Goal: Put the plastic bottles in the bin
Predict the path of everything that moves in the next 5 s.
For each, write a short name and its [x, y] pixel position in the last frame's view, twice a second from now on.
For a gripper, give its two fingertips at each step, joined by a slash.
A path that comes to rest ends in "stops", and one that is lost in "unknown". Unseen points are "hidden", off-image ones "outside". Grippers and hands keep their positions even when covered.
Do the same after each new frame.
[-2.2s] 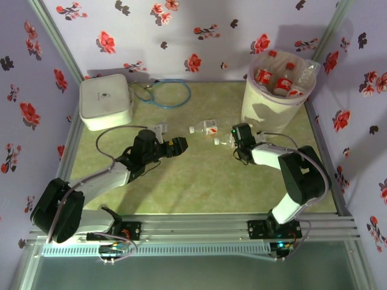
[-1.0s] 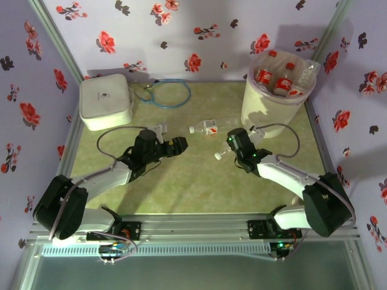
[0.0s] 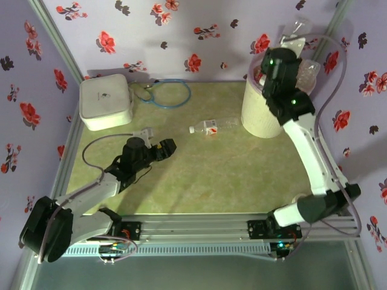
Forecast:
clear plastic bottle with white cap: [284, 48] [290, 62] [279, 74] [264, 74] [244, 76] stops
clear plastic bottle with white cap: [215, 126] [215, 126] [215, 126] [210, 127] [197, 130] [197, 130] [197, 130] [193, 132] [189, 133] [184, 135] [183, 128]
white plastic bin: [276, 95] [276, 95] [276, 95] [264, 96] [249, 97] stops
robot's left gripper: [160, 143]/[173, 138] [157, 144]/[169, 139] [156, 146]/[170, 141] [156, 147]/[170, 141] [156, 141]/[171, 137] [171, 121]/[188, 122] [185, 116]/[201, 125] [185, 123]/[198, 134] [185, 127]/[194, 135] [171, 135]/[181, 141] [172, 134]/[182, 133]
robot's right gripper: [276, 46]/[291, 52] [284, 59]/[297, 62] [269, 75]/[282, 79] [251, 77]/[264, 82] [231, 81]/[249, 84] [243, 62]/[265, 67] [248, 86]/[269, 91] [252, 96]/[270, 103] [252, 96]/[269, 104] [243, 94]/[259, 100] [197, 105]/[211, 108]

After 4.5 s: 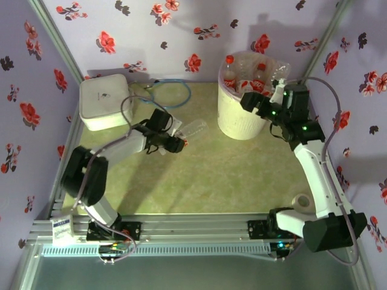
clear plastic bottle with white cap: [184, 135] [183, 128] [183, 122] [192, 118] [200, 99] [219, 87] [244, 79] [258, 74] [258, 76] [262, 79] [264, 80]
robot's left gripper: [171, 136]/[181, 141] [172, 134]/[182, 134] [176, 130]/[185, 129] [180, 130]/[190, 129] [174, 128]/[189, 127] [155, 136]/[172, 133] stops
robot's right gripper: [243, 94]/[259, 100] [197, 105]/[211, 108] [184, 112]/[199, 115] [184, 113]/[194, 115] [185, 106]/[194, 107] [260, 41]/[274, 43] [259, 55]/[272, 56] [254, 58]/[267, 60] [249, 57]/[265, 60] [257, 58]/[278, 62] [267, 62]/[280, 64]

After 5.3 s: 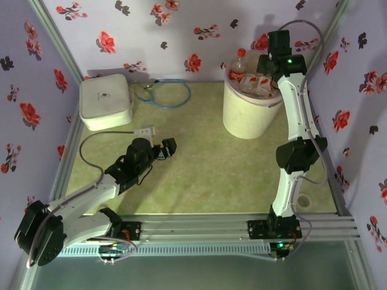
clear plastic bottle with white cap: [251, 76] [254, 77] [242, 81] [221, 86] [215, 89] stops
clear plastic bottle with white cap: [264, 79] [267, 77] [254, 80] [231, 84] [223, 85] [224, 85] [227, 85] stops
white plastic bin: [255, 95] [258, 95] [246, 98] [225, 101] [218, 104] stops
robot's left gripper: [154, 137]/[171, 135] [154, 137]/[171, 135] [154, 137]/[171, 135] [151, 138]/[169, 135] [150, 138]/[167, 135] [150, 139]/[167, 136] [150, 139]/[167, 136] [150, 139]/[167, 136] [145, 137]/[163, 134] [112, 130]/[135, 124] [98, 140]/[120, 134]
robot's right gripper: [265, 61]/[277, 63] [267, 58]/[278, 60] [260, 62]/[271, 64] [221, 65]/[231, 67] [211, 66]/[226, 67] [211, 66]/[227, 66] [211, 57]/[226, 57] [208, 71]/[220, 70] [215, 61]/[230, 61] [277, 79]/[293, 85] [270, 132]/[289, 142]

